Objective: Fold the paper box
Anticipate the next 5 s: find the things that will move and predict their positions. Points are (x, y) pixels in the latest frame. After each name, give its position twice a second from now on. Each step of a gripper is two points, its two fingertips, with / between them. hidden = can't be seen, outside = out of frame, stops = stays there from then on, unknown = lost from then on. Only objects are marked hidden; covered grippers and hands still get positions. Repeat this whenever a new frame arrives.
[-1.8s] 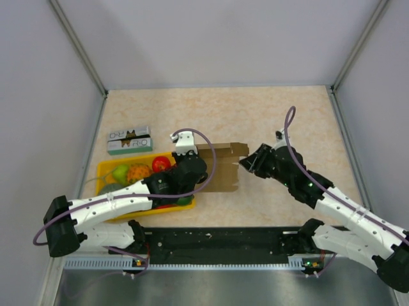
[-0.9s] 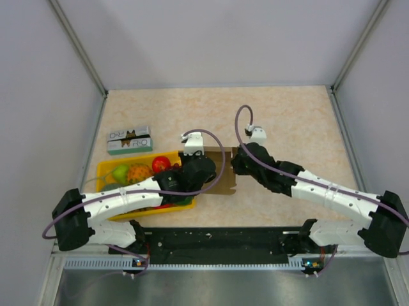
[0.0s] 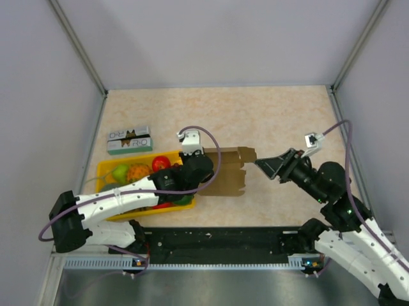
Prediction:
brown cardboard box: (222, 171) (225, 166) (225, 165) (224, 166) (225, 166) (225, 165) (226, 166) (223, 168) (217, 176) (212, 187) (212, 190)
robot's left gripper: (203, 156)/(203, 156) (205, 153)/(205, 153) (205, 151)/(205, 151) (204, 153)/(204, 153) (204, 152)/(204, 152) (206, 150)/(206, 150) (206, 150)/(206, 150) (204, 152)/(204, 152) (193, 153)/(193, 153) (208, 166)/(208, 166) (215, 170)/(215, 170)
robot's right gripper: (255, 160)/(262, 160) (249, 168)/(252, 173) (248, 160)/(248, 164) (251, 160)/(252, 165) (249, 158)/(250, 162) (246, 155)/(247, 159) (243, 156)/(243, 158) (244, 163)/(247, 170) (254, 169)/(263, 166) (247, 170)/(246, 161) (237, 187)/(234, 176)

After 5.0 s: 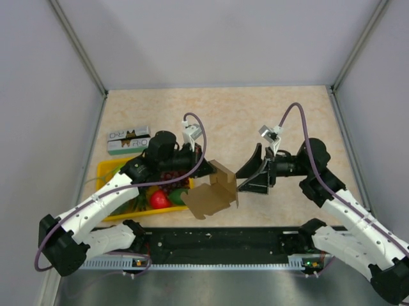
brown cardboard box: (212, 190) (211, 182) (209, 177) (209, 173) (208, 176) (213, 180) (217, 183) (214, 183) (210, 181) (208, 178) (209, 175)
robot's left gripper: (215, 170)/(215, 170) (209, 164)/(209, 164) (197, 158)/(197, 158) (193, 156)/(193, 156) (194, 157)/(194, 157) (201, 159)/(201, 159) (209, 162)/(209, 162) (208, 162)/(208, 162) (198, 162)/(198, 162) (193, 159)/(193, 159) (190, 158)/(190, 158)
robot's right gripper: (236, 187)/(234, 176) (227, 175)/(231, 167) (219, 175)/(229, 168) (222, 165)/(236, 160) (220, 175)/(232, 163) (241, 175)/(248, 163) (247, 178)/(250, 170) (238, 176)/(241, 171) (228, 175)/(234, 169) (224, 166)/(232, 162) (224, 159)/(231, 157)

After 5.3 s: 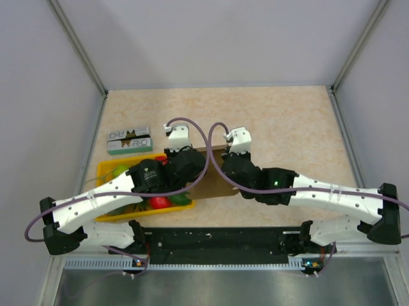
brown cardboard box: (210, 173) (205, 172) (202, 171) (208, 174) (217, 178) (228, 186) (234, 191) (237, 187) (241, 183) (242, 174) (242, 165)
robot's left gripper: (189, 158)/(189, 158) (187, 156)/(187, 156) (187, 157)/(187, 157) (187, 157)/(187, 157) (198, 159)/(198, 159) (227, 167)/(227, 167) (235, 170)/(236, 173) (219, 143)/(235, 159) (202, 178)/(218, 184) (200, 176)/(217, 182) (195, 172)/(212, 179)
robot's right gripper: (229, 155)/(229, 155) (226, 150)/(227, 150) (227, 148)/(227, 148) (222, 156)/(235, 152) (244, 161)/(262, 153) (259, 169)/(274, 171) (275, 173)/(290, 181) (274, 173)/(288, 181) (250, 186)/(256, 186) (252, 183)/(253, 183) (251, 178)/(251, 178)

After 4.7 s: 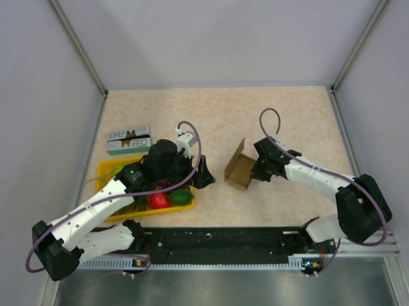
robot's left gripper: (198, 173)/(214, 180) (194, 171)/(212, 178) (201, 166)/(216, 173) (217, 152)/(227, 159) (222, 150)/(229, 154) (226, 150)/(230, 152) (224, 151)/(224, 151) (224, 152)/(224, 152) (223, 152)/(223, 152) (223, 156)/(223, 156) (223, 159)/(223, 159)
robot's right gripper: (252, 176)/(252, 176) (252, 176)/(254, 179) (249, 164)/(262, 170) (261, 153)/(269, 153) (260, 153)/(268, 152) (261, 149)/(265, 148) (259, 154)/(259, 154) (258, 155)/(258, 155) (255, 157)/(255, 158) (254, 161)/(254, 161) (254, 165)/(254, 165)

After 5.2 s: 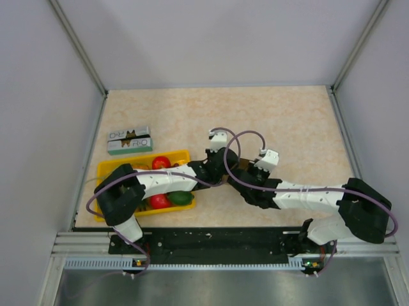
brown cardboard box: (238, 171) (239, 175) (238, 173) (238, 173) (237, 172) (236, 171) (233, 170) (235, 167) (236, 164) (237, 162) (235, 160)
robot's left gripper: (223, 160)/(223, 160) (221, 169)/(221, 169) (218, 177)/(218, 177) (217, 177)/(217, 177) (217, 177)/(217, 177) (216, 179)/(217, 179) (208, 182)/(219, 185) (222, 164)/(227, 165) (215, 154)/(230, 161) (223, 160)/(233, 166) (224, 164)/(228, 166)
robot's right gripper: (254, 167)/(254, 167) (253, 175)/(253, 175) (250, 188)/(261, 189) (264, 188)/(277, 191) (248, 157)/(250, 158) (229, 172)/(229, 172) (229, 174)/(230, 174) (230, 168)/(231, 169) (233, 167)/(234, 167) (230, 164)/(231, 165) (229, 155)/(230, 156)

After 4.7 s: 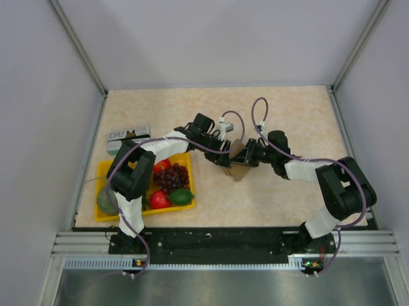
brown cardboard box: (237, 161) (234, 159) (231, 158) (230, 157) (231, 158) (231, 158) (232, 159) (232, 158) (232, 158) (245, 160) (257, 174)
robot's left gripper: (224, 163)/(231, 167) (223, 164)/(227, 165) (219, 166)/(226, 166) (214, 161)/(225, 161) (210, 154)/(222, 157) (214, 152)/(226, 154) (208, 156)/(222, 159) (203, 153)/(217, 157) (205, 167)/(219, 175) (207, 170)/(221, 177) (208, 170)/(221, 178)
robot's right gripper: (231, 160)/(232, 160) (232, 154)/(233, 155) (231, 155)/(231, 156) (231, 154)/(232, 155) (233, 153)/(234, 153) (233, 157)/(234, 158) (245, 155)/(251, 159) (245, 161)/(248, 166) (243, 156)/(243, 156) (265, 153)/(265, 153) (278, 172)/(278, 172)

